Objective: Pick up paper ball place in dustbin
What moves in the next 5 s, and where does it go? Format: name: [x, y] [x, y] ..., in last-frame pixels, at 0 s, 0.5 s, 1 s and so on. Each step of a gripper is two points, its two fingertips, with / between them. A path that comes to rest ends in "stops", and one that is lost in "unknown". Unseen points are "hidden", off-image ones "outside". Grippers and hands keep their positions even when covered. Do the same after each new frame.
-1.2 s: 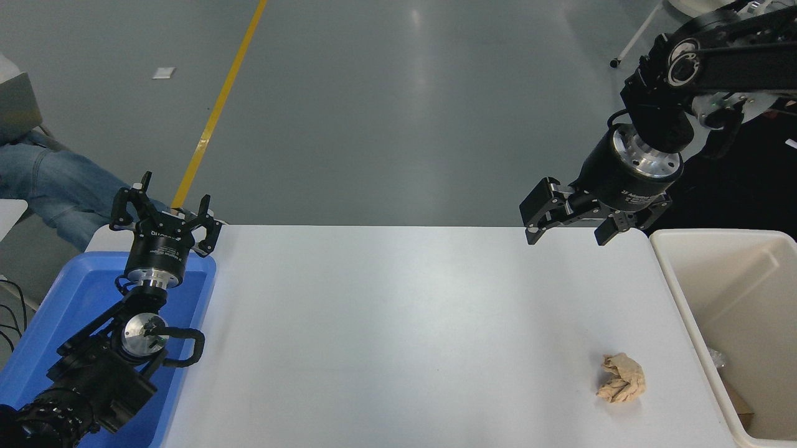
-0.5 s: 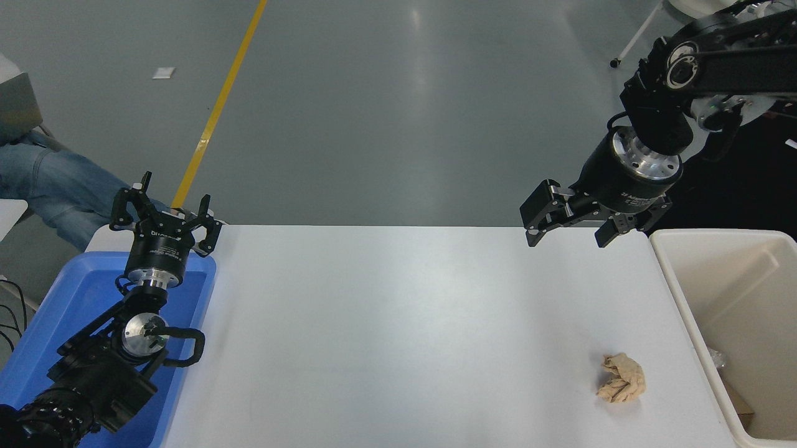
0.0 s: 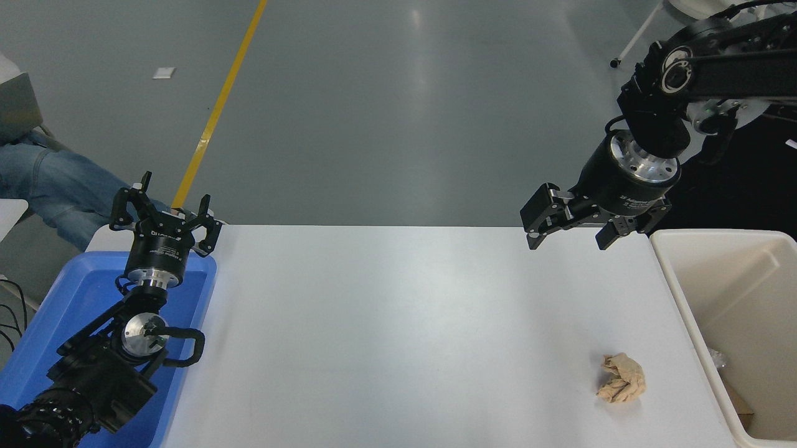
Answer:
crumpled brown paper ball: [623, 378] [623, 378] [623, 378] [623, 378] [623, 378] [622, 379] [621, 365] [621, 347] [621, 208] [652, 144] [744, 174]
robot's right gripper: [534, 240]/[597, 241] [579, 241]/[645, 249] [627, 269]/[694, 292] [626, 341]/[687, 370] [620, 351]/[674, 384] [614, 357]/[663, 392] [624, 373]/[624, 373] [628, 342]/[628, 342] [626, 188]/[626, 188] [658, 129]/[658, 129] [778, 179]/[778, 179]

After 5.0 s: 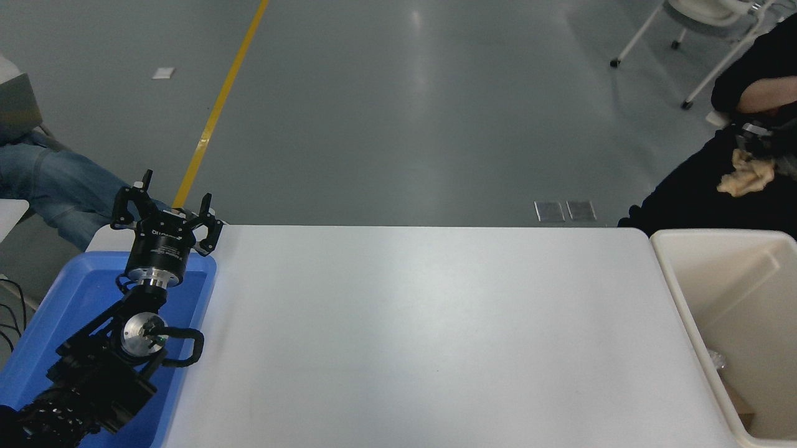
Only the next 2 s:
crumpled brown paper ball: [746, 174] [782, 286] [783, 340] hidden hidden
robot's right gripper: [781, 182]/[781, 182] outside [783, 293]/outside [735, 179]/[777, 218] [557, 151]/[606, 171]

